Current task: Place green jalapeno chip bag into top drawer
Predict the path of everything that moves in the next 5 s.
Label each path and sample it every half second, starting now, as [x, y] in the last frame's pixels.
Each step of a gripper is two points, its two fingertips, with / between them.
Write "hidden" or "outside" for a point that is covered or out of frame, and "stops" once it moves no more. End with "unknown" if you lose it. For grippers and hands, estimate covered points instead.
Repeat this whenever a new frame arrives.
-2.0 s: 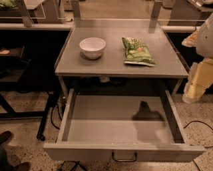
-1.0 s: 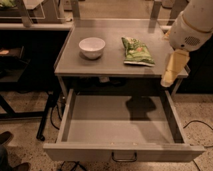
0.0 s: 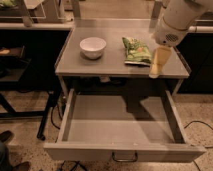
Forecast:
green jalapeno chip bag: [138, 52] [138, 52] [138, 52] [138, 52] [138, 52] [138, 52] [138, 52] [137, 50] [138, 49] [139, 47] [140, 46]
robot gripper: [153, 76]/[152, 37] [147, 72]/[147, 37] [144, 66]/[145, 34] [141, 59]/[142, 30] [141, 59]/[142, 30] [139, 62]/[140, 34] [137, 64]/[139, 38] [137, 59]/[139, 45] [139, 56]/[139, 47] [140, 54]/[141, 46] [142, 52]/[142, 45]

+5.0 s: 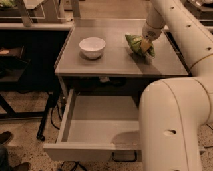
green jalapeno chip bag: [140, 46] [142, 44] [144, 42] [147, 43] [152, 49] [154, 58] [152, 71] [150, 80] [148, 86] [135, 104] [128, 112]
robot gripper: [142, 52]/[142, 45] [145, 50]/[145, 43] [147, 49]/[148, 41] [151, 50]/[151, 42] [157, 57]/[156, 49] [160, 66]/[159, 57] [158, 78]/[157, 69] [156, 87]/[155, 78] [154, 92]/[153, 83] [141, 110]/[140, 101] [134, 118]/[133, 109]

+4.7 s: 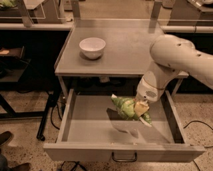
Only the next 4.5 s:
green jalapeno chip bag: [131, 110] [127, 113] [125, 115] [123, 117] [123, 118] [121, 121] [121, 122] [122, 119] [124, 113] [125, 108]
robot gripper: [136, 116]/[136, 107] [133, 119]/[132, 110] [129, 122]/[129, 113] [127, 124]/[127, 115] [126, 125]/[126, 116] [124, 128]/[124, 119] [123, 129]/[124, 120] [122, 130]/[124, 118] [119, 135]/[125, 110] [117, 138]/[125, 106]

